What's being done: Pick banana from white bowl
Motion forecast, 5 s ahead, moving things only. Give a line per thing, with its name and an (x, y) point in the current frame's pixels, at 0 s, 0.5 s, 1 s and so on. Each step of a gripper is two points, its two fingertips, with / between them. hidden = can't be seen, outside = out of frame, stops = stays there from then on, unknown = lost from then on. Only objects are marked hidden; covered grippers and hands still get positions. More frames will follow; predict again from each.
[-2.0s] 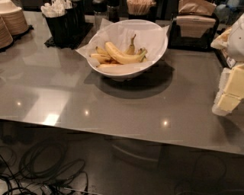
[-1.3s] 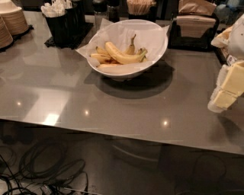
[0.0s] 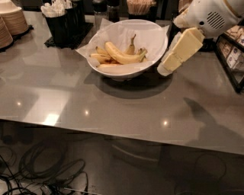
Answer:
cream two-finger gripper: (162, 72)/(176, 22) (136, 64)/(145, 36) (124, 59)/(131, 42) (119, 55)/(126, 42) (119, 53)/(127, 41) (113, 54)/(121, 43) (103, 54)/(111, 43) (102, 54)/(111, 43) (102, 55)/(111, 44) (104, 58)/(112, 46) (104, 60)/(113, 48)

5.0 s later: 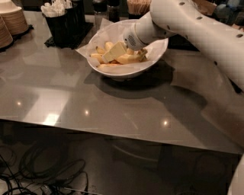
yellow banana with green stem: (123, 56) (123, 56) (123, 56) (123, 55) (120, 55) (123, 52) (128, 49) (136, 48) (144, 48) (149, 48) (154, 49)
white paper-lined bowl: (127, 50) (127, 50) (127, 50) (127, 50) (127, 50) (127, 50) (127, 50) (129, 51) (132, 52) (135, 54) (138, 55)
cream two-finger gripper: (104, 60)/(113, 48) (104, 63)/(113, 50) (101, 64)/(113, 50) (102, 64)/(112, 51) (104, 62)/(111, 53) (114, 57)/(118, 49) (117, 53)/(121, 45) (128, 54)/(133, 45) (138, 56)/(144, 45) (143, 57)/(149, 46) (148, 58)/(154, 47)

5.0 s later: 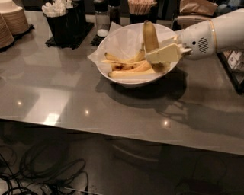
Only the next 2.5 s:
yellow banana with green stem: (154, 49) (140, 53) (129, 47) (126, 40) (139, 44) (155, 64)
cream two-finger gripper: (148, 58)/(154, 47) (134, 61)/(141, 51) (122, 51)/(129, 41) (118, 45)/(124, 35) (129, 49)/(132, 41) (145, 70)/(146, 60)

